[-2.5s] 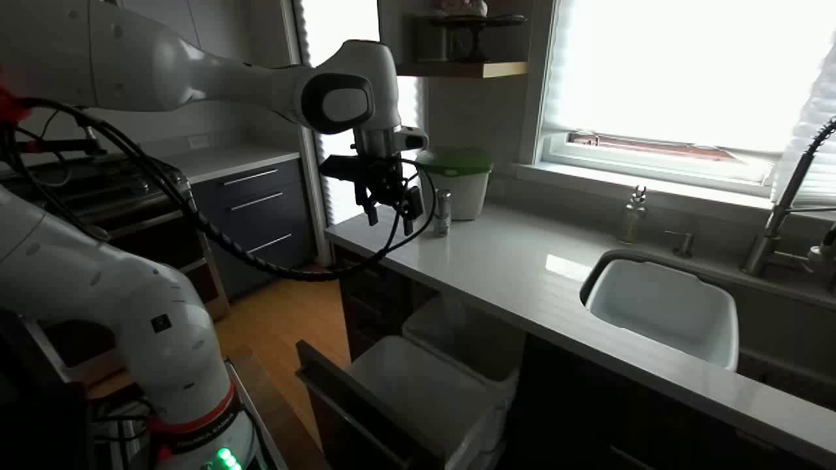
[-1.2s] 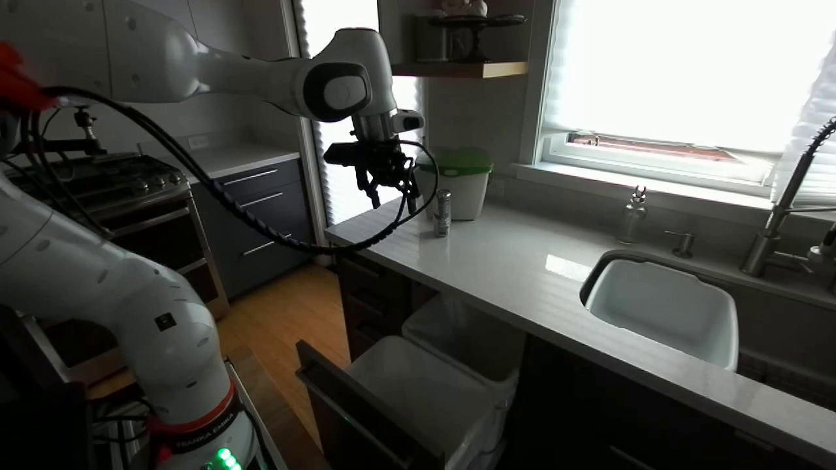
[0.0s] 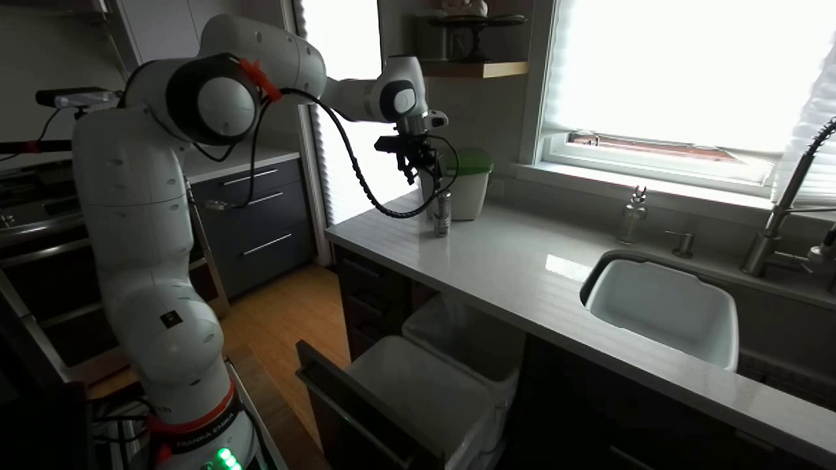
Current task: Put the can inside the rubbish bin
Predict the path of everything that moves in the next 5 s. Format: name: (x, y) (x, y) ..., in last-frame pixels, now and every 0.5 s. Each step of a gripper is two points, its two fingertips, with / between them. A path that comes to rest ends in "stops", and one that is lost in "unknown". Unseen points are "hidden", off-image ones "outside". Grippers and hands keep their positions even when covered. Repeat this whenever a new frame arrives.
silver drink can: (443, 213) (443, 213) (443, 213) (443, 213) (443, 213) (443, 213) (443, 213) (441, 212) (440, 202) (427, 197) (409, 200)
gripper: (438, 189)/(414, 185) (443, 187)/(419, 183) (442, 185)/(418, 181) (442, 190)/(420, 184) (445, 197)/(425, 190) (451, 197)/(432, 190) (452, 200)/(438, 195) (451, 201)/(439, 197) (450, 192)/(439, 189) (437, 185)/(424, 183) (421, 185)/(406, 184)

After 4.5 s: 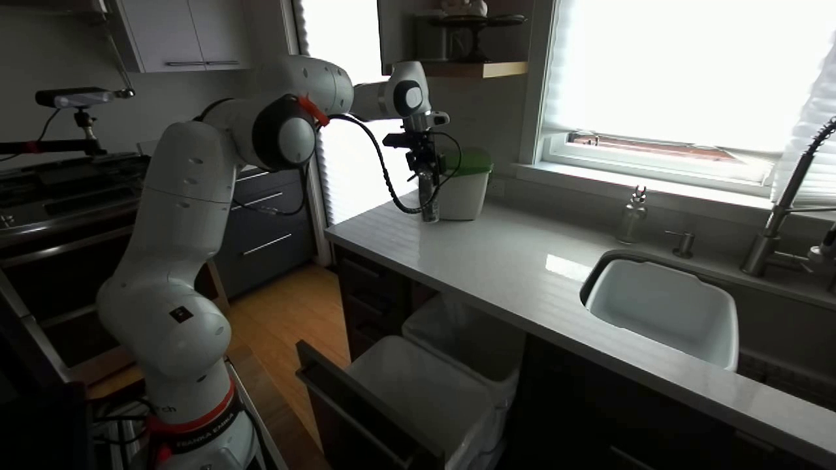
silver drink can: (428, 197) (410, 200) (395, 206) (387, 213) (380, 219) (369, 238) (357, 262) (379, 275) (401, 289) (407, 306) (410, 314)
gripper: (438, 185)/(425, 183) (422, 184)/(408, 183) (395, 201)/(380, 198) (388, 208)/(373, 205) (388, 208)/(373, 205) (375, 216)/(360, 210) (361, 249)/(352, 241) (385, 258)/(378, 249) (405, 277)/(396, 269) (413, 299)/(400, 291) (413, 304)/(400, 297)

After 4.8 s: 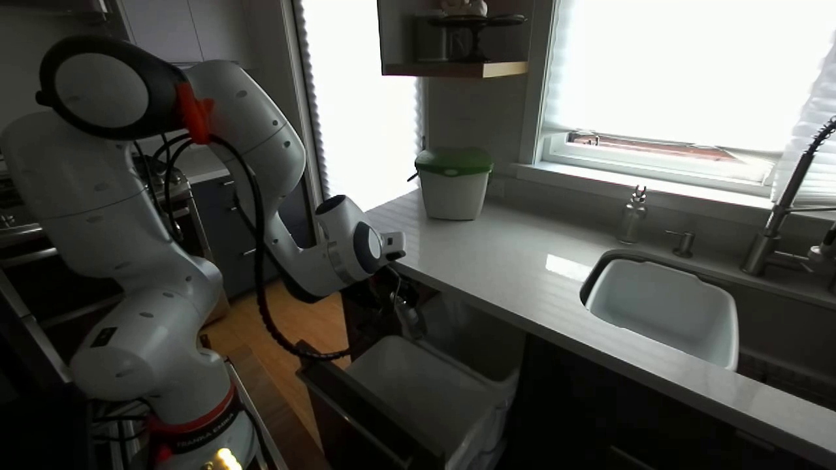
silver drink can: (408, 316) (414, 312) (421, 308) (427, 315) (434, 325) hidden hidden hidden hidden hidden hidden
gripper: (414, 305)/(400, 298) (416, 301)/(402, 294) (423, 298)/(408, 292) (430, 306)/(414, 301) (443, 312)/(426, 306) (452, 328)/(435, 321) (448, 337)/(432, 329) (453, 337)/(437, 329) (457, 334)/(432, 323) (441, 338)/(415, 326) (423, 356)/(397, 340)

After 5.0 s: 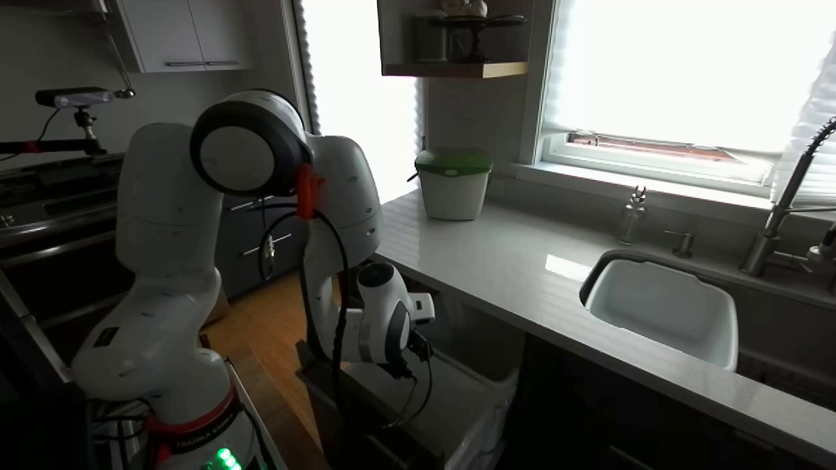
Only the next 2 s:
gripper: (423, 356)/(397, 340) (408, 378)/(385, 357) (408, 390)/(388, 368) (429, 369)/(408, 350) (452, 320)/(427, 302)

